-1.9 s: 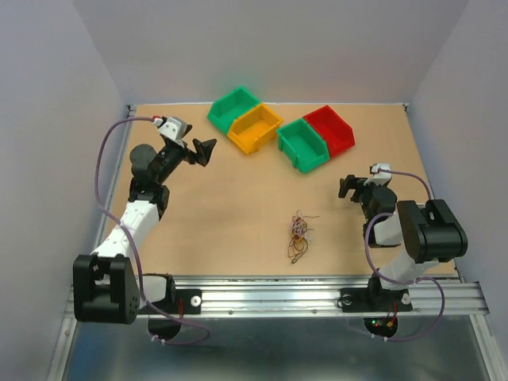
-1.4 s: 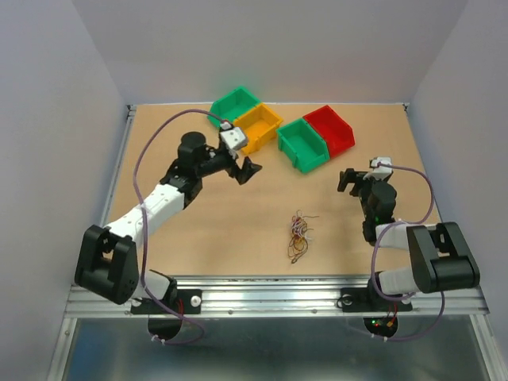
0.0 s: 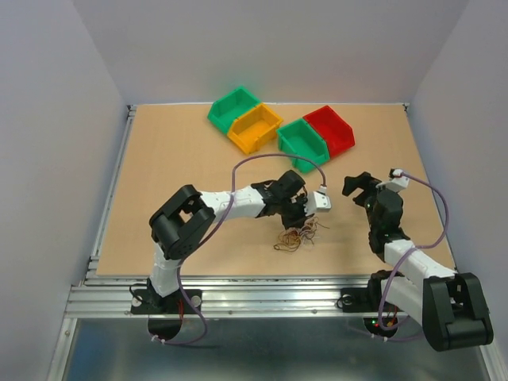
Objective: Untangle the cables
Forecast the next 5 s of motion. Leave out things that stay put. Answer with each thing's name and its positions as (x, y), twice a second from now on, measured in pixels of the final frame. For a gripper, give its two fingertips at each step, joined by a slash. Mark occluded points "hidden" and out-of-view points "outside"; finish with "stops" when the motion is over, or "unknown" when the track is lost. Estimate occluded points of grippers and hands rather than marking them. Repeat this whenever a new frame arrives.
white cable: (302, 233) (284, 195) (285, 201) (282, 200) (269, 183) (261, 176) (269, 197) (278, 213) (250, 161) stops
white cable: (300, 234) (284, 197) (285, 202) (282, 201) (268, 185) (259, 178) (268, 198) (276, 214) (256, 164) (247, 160) (244, 162)
red cable: (296, 236) (280, 196) (280, 202) (277, 201) (265, 185) (257, 180) (265, 199) (274, 214) (254, 165) (243, 164) (239, 169)
yellow and brown cable tangle: (295, 237) (278, 198) (278, 204) (275, 203) (265, 187) (260, 182) (265, 202) (271, 217) (261, 171) (249, 168) (243, 169)
robot's left gripper: (303, 226)/(303, 226) (282, 187)/(282, 187) (286, 191)/(286, 191) (288, 199)/(288, 199) (249, 157)/(249, 157) (261, 171)/(261, 171) (284, 202)/(284, 202) (284, 201)/(284, 201) (231, 145)/(231, 145) (227, 147)/(227, 147) (226, 142)/(226, 142)
robot's right gripper: (347, 176)/(366, 185) (317, 191)/(329, 189) (298, 204)/(305, 198) (292, 203)/(292, 202) (313, 188)/(313, 188) (300, 197)/(314, 192) (290, 205)/(299, 197) (289, 206)/(289, 206) (314, 190)/(314, 190) (334, 183)/(334, 183) (323, 189)/(341, 190)

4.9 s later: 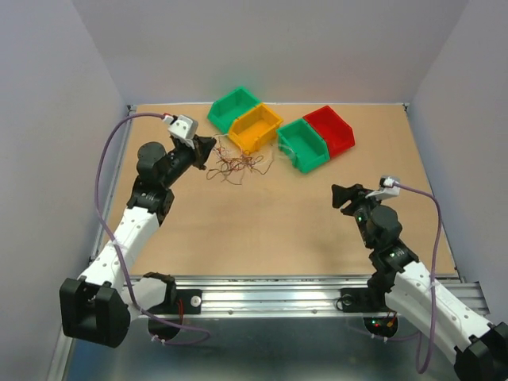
white cable: (246, 154) (261, 196) (269, 219) (271, 209) (270, 176) (241, 147) (187, 126) (195, 129) (252, 146) (230, 123) (154, 77)
white cable: (240, 156) (260, 199) (266, 224) (268, 215) (268, 183) (240, 159) (189, 142) (194, 148) (247, 166) (230, 151) (174, 121)
red cable: (233, 164) (262, 196) (271, 216) (272, 214) (268, 193) (248, 174) (212, 159) (208, 164) (240, 175) (238, 144) (198, 97)
yellow and brown cable tangle: (238, 165) (261, 200) (270, 225) (272, 225) (266, 205) (257, 200) (242, 204) (218, 215) (210, 219) (233, 216) (252, 221)
robot's left gripper: (217, 140)/(217, 140) (269, 180)/(269, 180) (277, 192)/(277, 192) (282, 197)/(282, 197) (280, 160)/(280, 160) (234, 88)/(234, 88) (133, 75)/(133, 75) (195, 90)/(195, 90) (265, 126)/(265, 126) (252, 93)/(252, 93) (122, 15)/(122, 15)
robot's right gripper: (330, 185)/(345, 188) (295, 207)/(310, 196) (279, 216)/(290, 202) (269, 217)/(275, 206) (256, 205)/(262, 198) (257, 200)/(265, 192) (267, 195)/(277, 188) (272, 198)/(288, 188) (254, 221)/(264, 203) (222, 189)/(235, 177) (233, 191)/(235, 189)

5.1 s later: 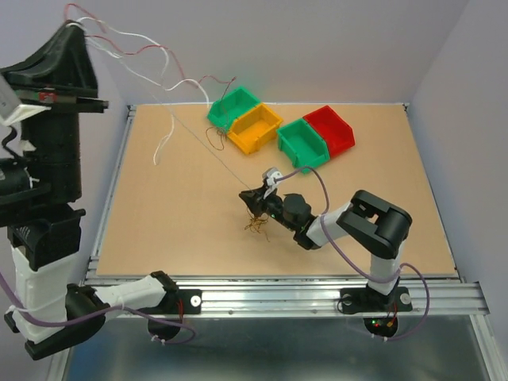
white cable: (139, 67) (163, 96) (251, 156) (270, 175) (277, 187) (284, 194) (294, 174) (295, 124) (290, 87) (309, 70) (325, 86)
white cable: (163, 115) (166, 122) (251, 171) (267, 193) (269, 209) (271, 219) (281, 224) (283, 210) (278, 197) stops
red cable: (190, 87) (174, 120) (255, 166) (272, 182) (277, 193) (280, 202) (284, 211) (286, 193) (283, 181) stops
yellow and brown cable tangle: (256, 222) (290, 222) (308, 230) (310, 230) (310, 229) (310, 229) (313, 226) (315, 224) stops
robot's left gripper: (86, 17)/(86, 17) (140, 62)/(140, 62) (247, 135)/(247, 135) (276, 177)/(276, 177) (280, 183)/(280, 183) (282, 191)/(282, 191) (255, 157)/(272, 185) (255, 154)/(273, 180) (261, 151)/(279, 174) (251, 150)/(272, 168) (243, 144)/(265, 160)
robot's right gripper: (240, 192)/(241, 191) (287, 186)/(288, 186) (286, 196)/(309, 189) (285, 197)/(309, 189) (283, 203)/(297, 196) (288, 200)/(288, 200) (316, 174)/(316, 174) (307, 89)/(307, 89) (309, 47)/(309, 47) (320, 35)/(320, 35) (345, 42)/(345, 42)

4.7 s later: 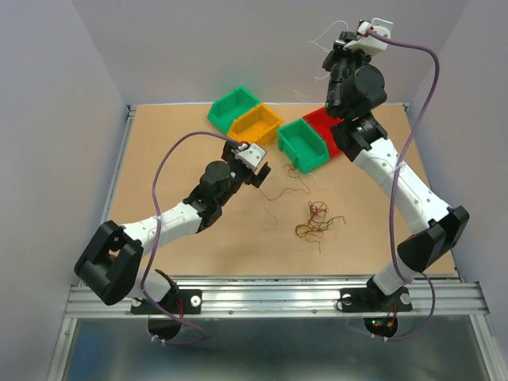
white cable: (322, 64) (326, 101) (313, 120) (303, 135) (300, 141) stops
red cable: (281, 184) (281, 184) (278, 184) (278, 184) (278, 184) (278, 184) (278, 184) (278, 185) (277, 186) (277, 189) (275, 194)
robot's left gripper: (245, 145)/(267, 162) (241, 143)/(264, 159) (238, 142)/(261, 157) (235, 139)/(258, 155) (238, 142)/(260, 159) (256, 147)/(274, 166) (269, 170)/(280, 190) (278, 160)/(283, 183) (279, 166)/(279, 186) (285, 181)/(285, 181) (281, 166)/(281, 166)
robot's right gripper: (342, 30)/(342, 30) (336, 65)/(336, 65) (324, 89)/(324, 89) (318, 123)/(318, 123) (310, 138)/(316, 140) (309, 120)/(325, 124) (321, 127)/(339, 131) (327, 130)/(348, 134) (326, 130)/(347, 134) (325, 131)/(346, 135) (314, 136)/(335, 134)

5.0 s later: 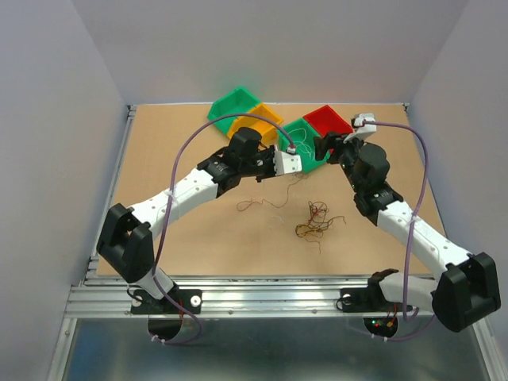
white cable: (282, 193) (288, 185) (287, 185) (286, 181) (292, 157) (297, 147) (294, 138) (298, 126) (300, 130) (302, 140) (305, 145)
red cable: (275, 194) (278, 202) (278, 202) (277, 202) (282, 194) (278, 213) stops
robot's left gripper: (281, 166)/(281, 166) (276, 164)/(276, 164) (276, 163)/(276, 163) (272, 155)/(275, 163) (228, 119)/(243, 136) (247, 143)/(256, 166) (268, 154)/(275, 177) (254, 143)/(268, 164) (252, 141)/(266, 163) stops
robot's right gripper: (314, 137)/(335, 134) (293, 161)/(307, 149) (282, 175)/(290, 165) (285, 162)/(285, 162) (304, 139)/(304, 139) (306, 120)/(306, 120) (303, 103)/(303, 103) (300, 88)/(300, 88) (314, 87)/(314, 87) (307, 112)/(307, 112) (311, 109)/(311, 109)

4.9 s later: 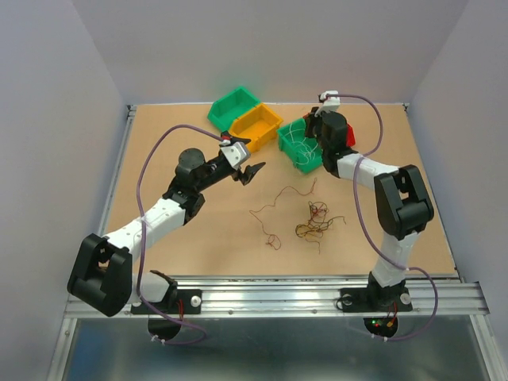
white cable: (304, 147) (306, 138) (309, 129) (306, 129) (303, 133) (300, 138) (301, 141) (306, 139) stops
robot's left gripper: (251, 140)/(265, 162) (250, 140)/(265, 161) (250, 140)/(264, 162) (250, 141)/(264, 163) (250, 141)/(264, 163) (249, 140)/(264, 162) (249, 141)/(264, 164) (279, 154)/(289, 178) (271, 185)/(278, 205) (268, 199)/(273, 211) (270, 206)/(270, 206)
robot's right gripper: (308, 116)/(308, 116) (320, 82)/(320, 82) (326, 72)/(326, 72) (314, 89)/(314, 89) (305, 132)/(305, 132) (301, 146)/(302, 146) (302, 135)/(313, 136) (310, 135)/(331, 136) (328, 132)/(353, 137) (332, 132)/(357, 137) (322, 136)/(347, 138)

